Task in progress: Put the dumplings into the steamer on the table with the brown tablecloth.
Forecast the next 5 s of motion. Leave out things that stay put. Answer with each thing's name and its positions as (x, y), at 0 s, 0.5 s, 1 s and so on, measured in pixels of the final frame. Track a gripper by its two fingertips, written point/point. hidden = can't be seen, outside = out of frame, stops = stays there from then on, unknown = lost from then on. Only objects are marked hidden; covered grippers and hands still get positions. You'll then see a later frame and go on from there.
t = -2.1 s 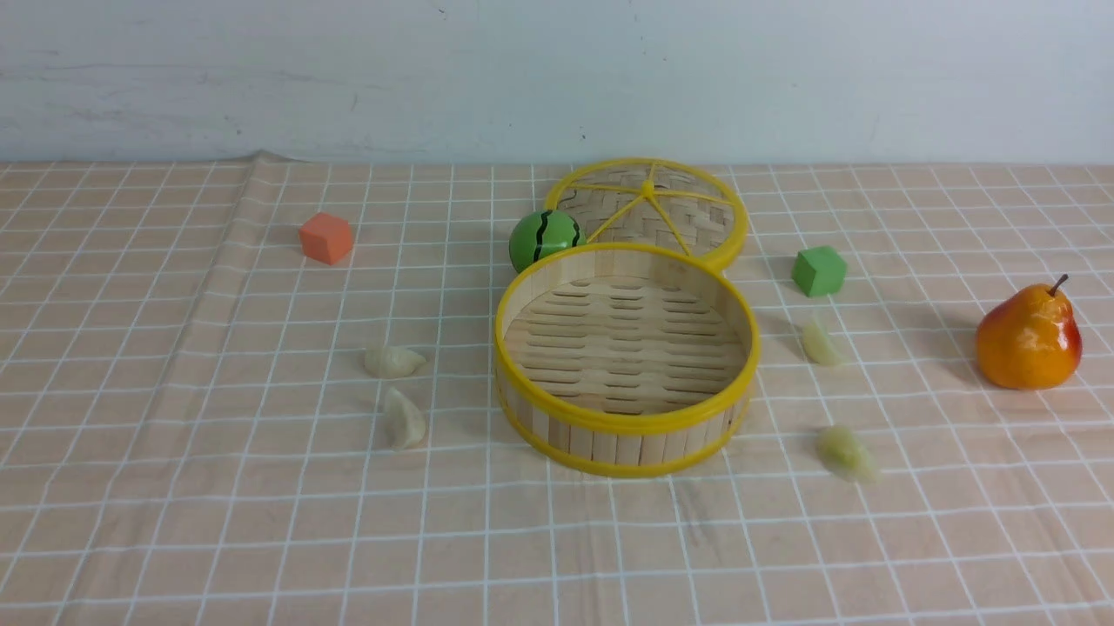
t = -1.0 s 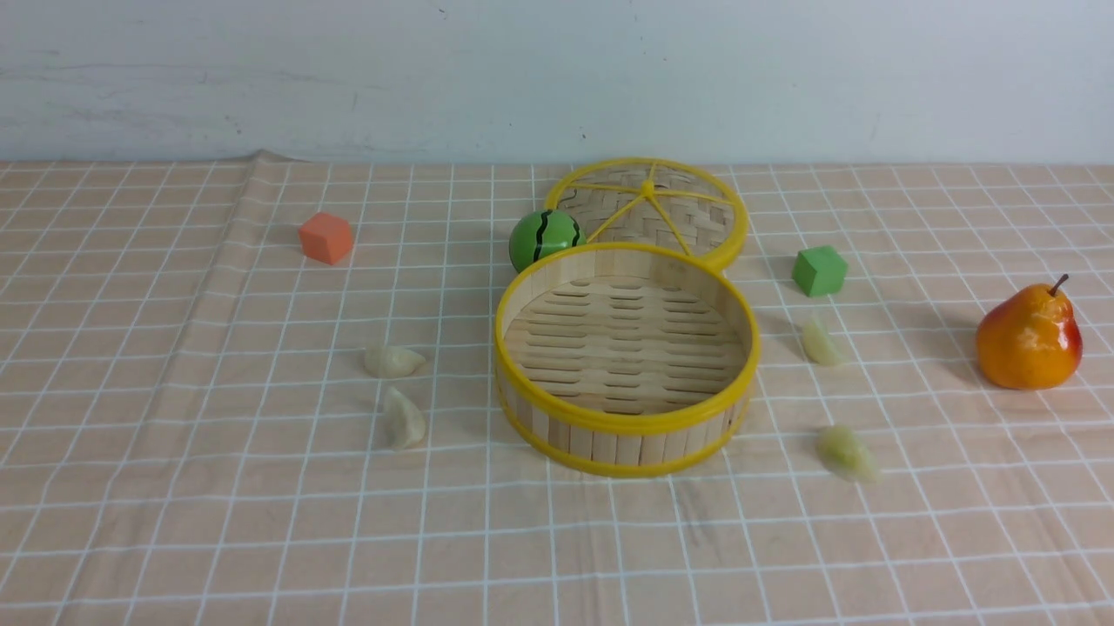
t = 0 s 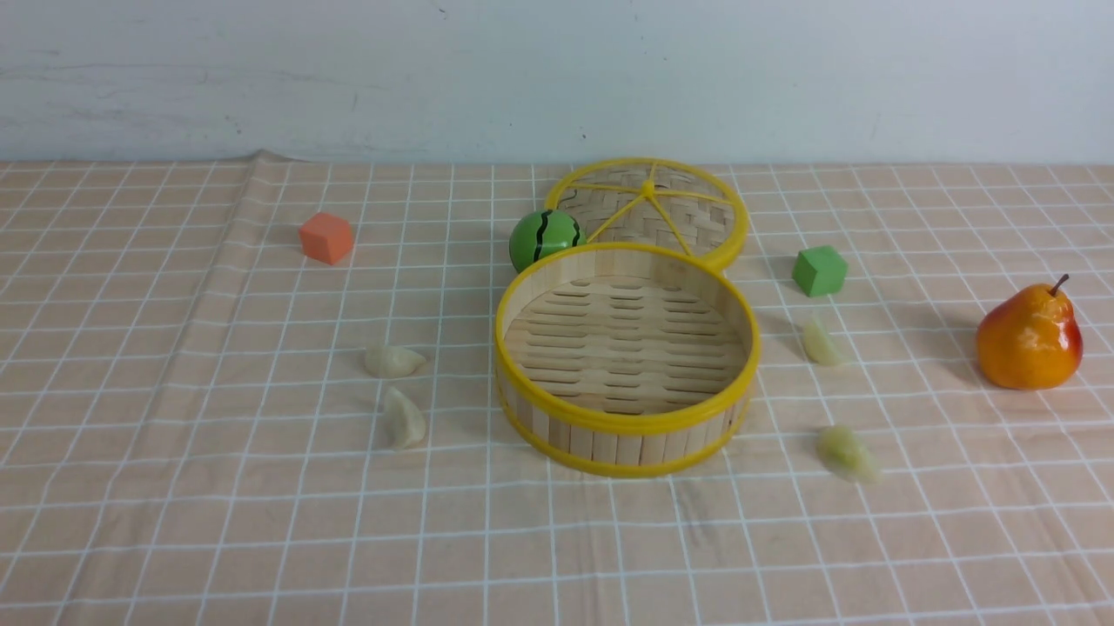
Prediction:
white dumpling: (404, 417) (404, 417) (404, 417) (404, 417) (404, 417) (404, 417) hidden (566, 311) stops
white dumpling: (393, 360) (393, 360) (393, 360) (393, 360) hidden hidden (393, 360) (393, 360) (393, 360) (391, 350) (387, 333)
robot's left gripper: outside outside outside (216, 400)/(216, 400) (405, 382)/(427, 380) (385, 414)/(425, 417) (517, 240)/(556, 243) (538, 278)/(593, 293) (376, 308)/(443, 303) (373, 369)/(421, 363) (396, 325)/(396, 325)
robot's right gripper: outside outside outside outside outside outside outside (1106, 539)/outside stops

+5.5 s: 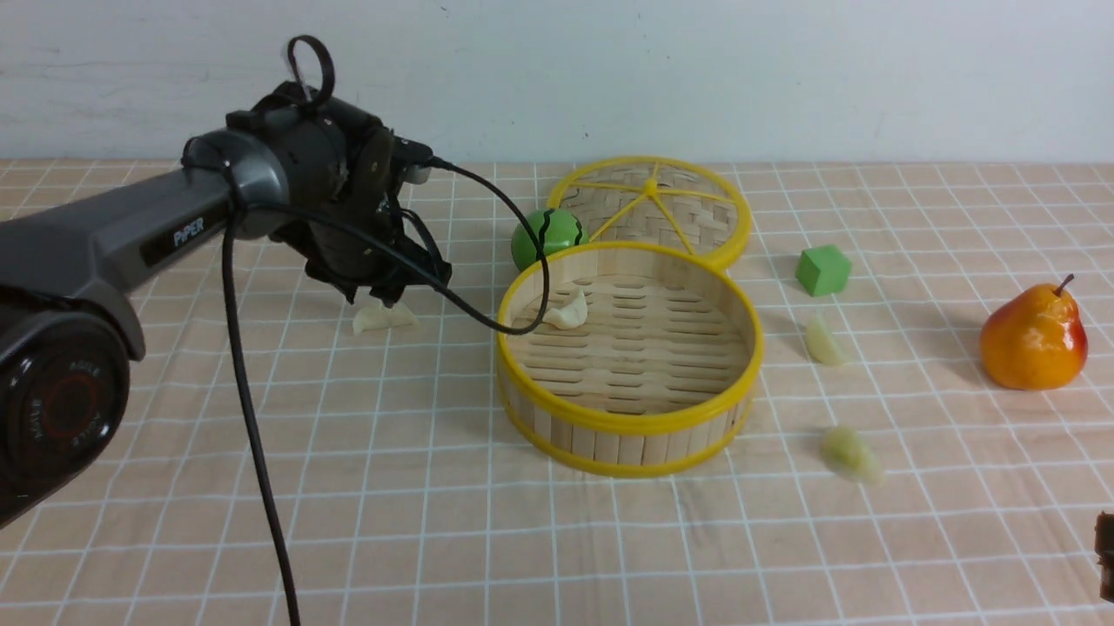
white dumpling: (383, 317) (378, 318) (411, 317) (508, 249) (530, 295) (551, 342) (564, 370) stops
pale green dumpling: (822, 343) (822, 343) (822, 343) (822, 343) (822, 343) (822, 343) (822, 343) hidden hidden (658, 309) (654, 308)
robot's left gripper: (358, 284)/(394, 296) (370, 303)/(396, 312) (407, 305)/(414, 307) (490, 252)/(498, 252) (534, 354)/(562, 362) (473, 87)/(523, 95) (236, 157)/(236, 157) (69, 400)/(69, 400) (43, 550)/(43, 550) (65, 501)/(65, 501) (38, 490)/(38, 490)
robot's right gripper: (1103, 535)/outside (1103, 535)/outside (1101, 535)/outside (1100, 534)/outside (1078, 533)/(1099, 535) (966, 493)/(985, 490) (838, 315)/(881, 307) (802, 350)/(828, 340) (717, 257)/(743, 245) (629, 277)/(676, 252) (833, 372)/(878, 351)

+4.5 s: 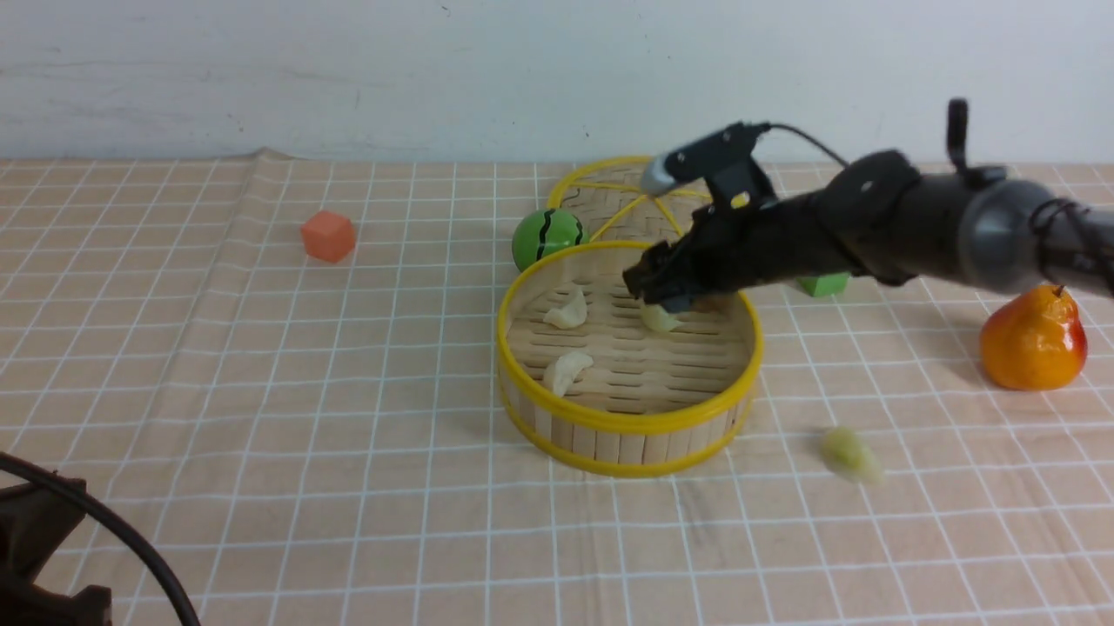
plump green dumpling: (848, 452) (848, 452) (853, 452) (775, 416) (698, 380) (667, 365) stops
robot's left gripper: (65, 501)/(65, 501) (38, 490)/(38, 490) (37, 489)/(37, 489) (44, 481)/(45, 481) stops
robot's right gripper: (629, 277)/(676, 252) (833, 372)/(878, 351) (846, 469)/(866, 459) (680, 285)/(697, 278) (658, 362)/(689, 342) outside outside (1037, 567)/(1038, 567) outside outside outside

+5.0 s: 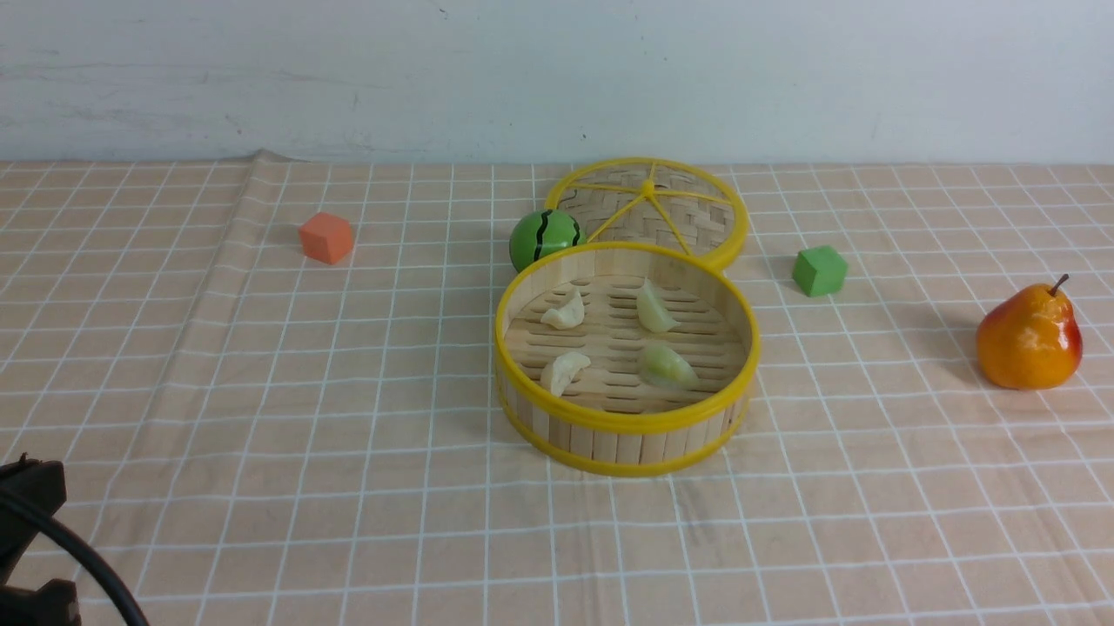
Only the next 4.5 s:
robot's left gripper: (37, 483)/(48, 485) (37, 527)/(49, 529) outside outside stops

